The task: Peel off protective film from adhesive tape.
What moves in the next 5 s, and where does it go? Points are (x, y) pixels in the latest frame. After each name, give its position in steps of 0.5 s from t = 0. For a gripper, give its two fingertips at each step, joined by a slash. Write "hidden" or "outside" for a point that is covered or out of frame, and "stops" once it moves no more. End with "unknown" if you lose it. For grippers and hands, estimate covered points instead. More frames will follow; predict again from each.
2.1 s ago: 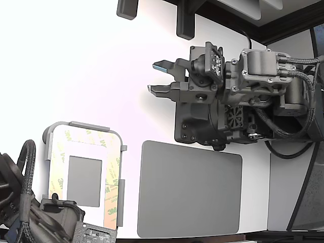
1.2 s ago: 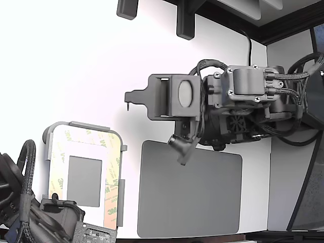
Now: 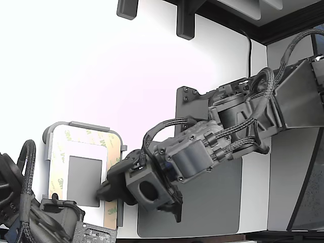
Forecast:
right gripper: (97, 193)/(101, 195) (93, 203)/(97, 205) (92, 211)/(97, 213) (90, 215)/(94, 217) stops

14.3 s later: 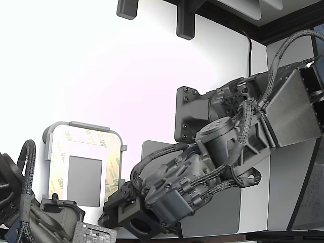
right gripper: (99, 222)/(102, 224) (98, 221)/(101, 224) (98, 221)/(101, 223) (97, 220)/(100, 223) (95, 219)/(98, 222) (93, 217)/(96, 220) (93, 216)/(95, 219) (100, 207)/(101, 213) (138, 178)/(139, 186) (183, 68)/(175, 94) (160, 62)/(156, 86)

